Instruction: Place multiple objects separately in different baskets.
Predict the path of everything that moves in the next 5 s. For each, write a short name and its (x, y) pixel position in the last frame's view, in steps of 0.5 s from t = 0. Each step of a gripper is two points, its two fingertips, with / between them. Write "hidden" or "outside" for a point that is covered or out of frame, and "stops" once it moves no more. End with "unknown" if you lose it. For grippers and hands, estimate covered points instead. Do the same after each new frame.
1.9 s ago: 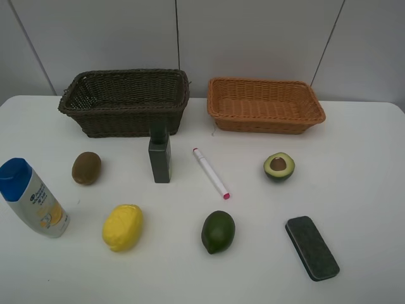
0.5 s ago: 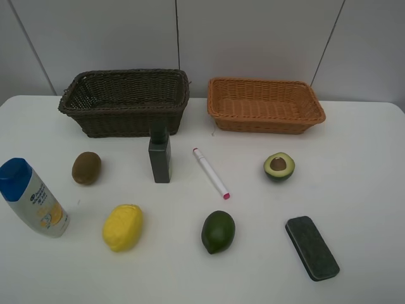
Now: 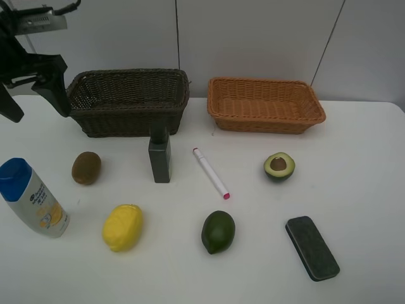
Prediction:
brown kiwi: (87, 168) (87, 168) (87, 168) (86, 168) (86, 156) (100, 91) (199, 70) (256, 83) (282, 105) (290, 110) (285, 108)
left gripper: (18, 122)/(67, 116) (50, 151)/(94, 153) (64, 167)/(104, 169) (71, 174)/(105, 176) (74, 161)/(103, 166) (84, 92)/(119, 98) (188, 71)/(212, 75) (226, 71)/(252, 75) (213, 58)/(249, 58) (165, 43)/(213, 41) (135, 113)/(182, 110)

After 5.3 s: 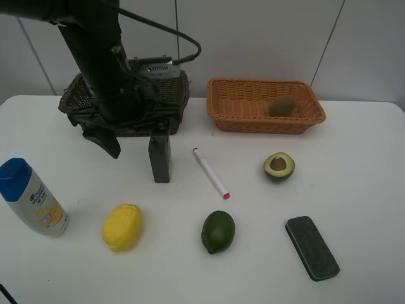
dark rectangular bottle: (160, 154) (160, 154) (160, 154) (156, 138) (139, 64) (143, 63) (149, 88) (142, 96) (131, 100) (120, 104) (118, 105)
left gripper: (116, 158)/(163, 154) (135, 164)/(176, 164) (145, 160)/(173, 160) (139, 146)/(169, 145) (122, 68)/(154, 63) (129, 67)/(155, 62) (135, 88)/(163, 85) (102, 105)/(139, 101) (54, 124)/(100, 119) (6, 142)/(60, 136) (0, 162)/(52, 157)

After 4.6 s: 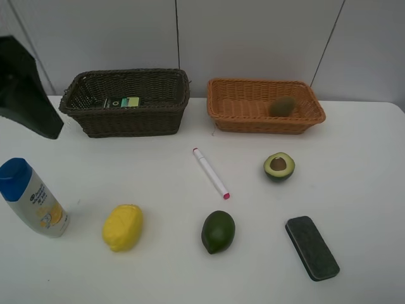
white shampoo bottle with blue cap: (34, 199) (34, 199) (34, 199) (34, 199) (34, 200) (34, 201) (47, 187) (81, 150) (114, 112) (136, 93) (140, 102)
left gripper: (0, 144)/(56, 138) (0, 164)/(51, 159) (0, 184)/(47, 181) (0, 203)/(42, 202) (3, 205)/(42, 205) (7, 206)/(43, 208) (23, 188)/(58, 191) (60, 143)/(94, 146) (96, 98)/(130, 101) (124, 59)/(159, 56) (131, 51)/(170, 40)

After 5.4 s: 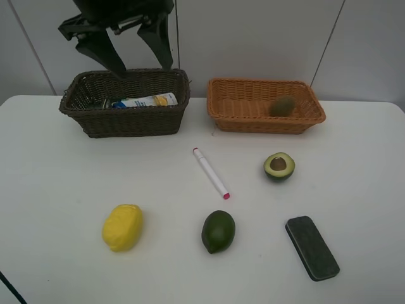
yellow lemon: (123, 227) (123, 227) (123, 227) (130, 210) (146, 171) (161, 131) (233, 85) (249, 105) (244, 105) stops
left gripper: (123, 77)/(168, 70) (88, 187)/(140, 196) (82, 225)/(131, 237) (102, 208)/(146, 219) (123, 172)/(164, 182) (144, 136)/(181, 145) (219, 88)/(248, 92) (220, 99)/(252, 103) (190, 69)/(228, 72) (84, 76)/(129, 79) outside

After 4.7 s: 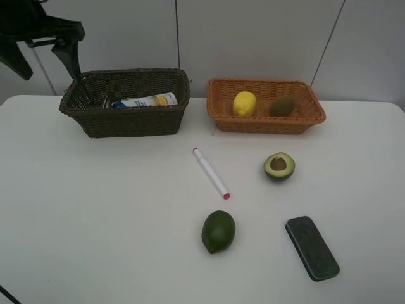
right gripper: outside outside outside outside outside outside (353, 146)/(404, 152) (299, 143)/(344, 150) (258, 161)/(298, 161) (259, 171)/(298, 169) (264, 175)/(298, 169)

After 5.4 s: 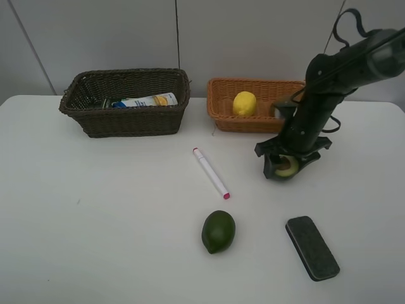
avocado half: (284, 166) (277, 114) (261, 98) (259, 111) stops
black board eraser: (312, 248) (312, 248) (312, 248) (312, 248) (312, 248) (312, 248) (312, 248) (310, 250) (309, 230) (238, 97) (194, 18)
right gripper: (268, 177)/(299, 170) (259, 124)/(291, 117) (245, 101)/(276, 95) (252, 129)/(288, 123) (275, 180)/(317, 172) (296, 229)/(344, 220) (286, 245)/(331, 235) (289, 250)/(322, 242) (294, 230)/(322, 223) (226, 99)/(252, 93) (184, 20)/(208, 15)

